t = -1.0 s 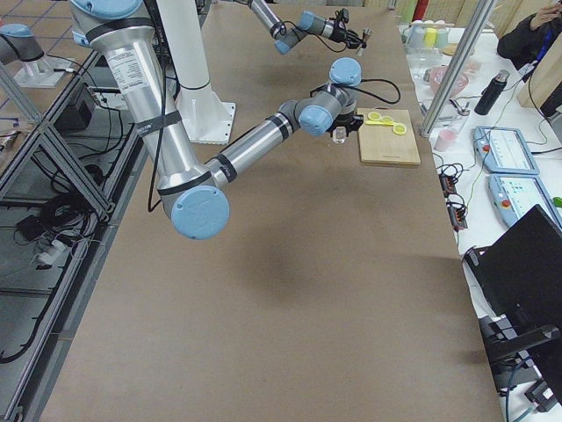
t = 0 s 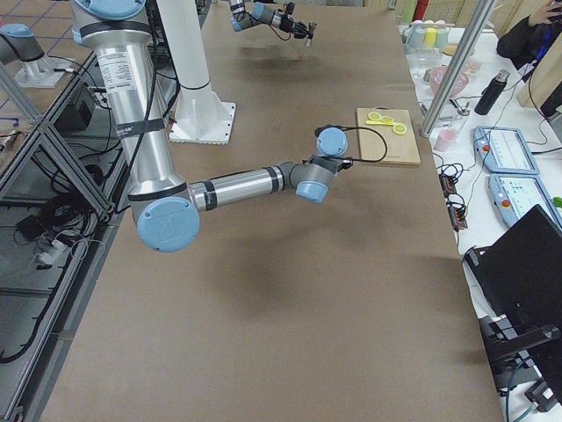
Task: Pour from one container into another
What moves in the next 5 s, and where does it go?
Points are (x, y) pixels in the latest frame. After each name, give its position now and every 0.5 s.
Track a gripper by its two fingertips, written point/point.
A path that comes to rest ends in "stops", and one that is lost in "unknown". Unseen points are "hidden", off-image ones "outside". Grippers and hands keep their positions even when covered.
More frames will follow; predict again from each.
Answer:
steel jigger: (311, 33) (307, 36) (303, 39) (299, 41) stops
robot's left gripper: (313, 37)/(313, 39) (307, 38)/(307, 40) (304, 41)/(304, 43) (303, 44)/(302, 46) (301, 41)/(301, 47) (301, 33)/(301, 40) (303, 27)/(303, 35) (311, 22)/(311, 30) (329, 16)/(330, 24) outside/(337, 2) outside
robot's right gripper: (325, 172)/(338, 170) (319, 189)/(332, 187) (317, 196)/(329, 194) (313, 195)/(325, 193) (307, 192)/(319, 190) (305, 189)/(317, 189) (302, 188)/(317, 187) (297, 187)/(319, 186) (299, 182)/(320, 182) (305, 171)/(327, 172) (323, 149)/(346, 154)

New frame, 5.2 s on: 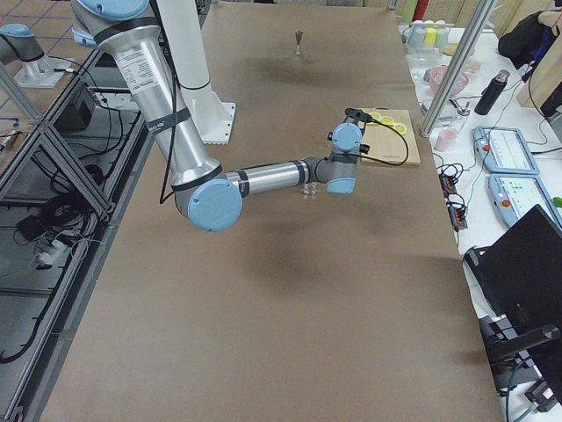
robot's right gripper: (338, 142)/(360, 150) (372, 145)/(392, 158) (385, 170)/(400, 188) (374, 199)/(381, 220) (355, 218)/(360, 242) (344, 242)/(349, 268) (337, 257)/(341, 286) (334, 255)/(338, 286) (332, 249)/(334, 278) (328, 250)/(330, 279) (327, 250)/(330, 279)

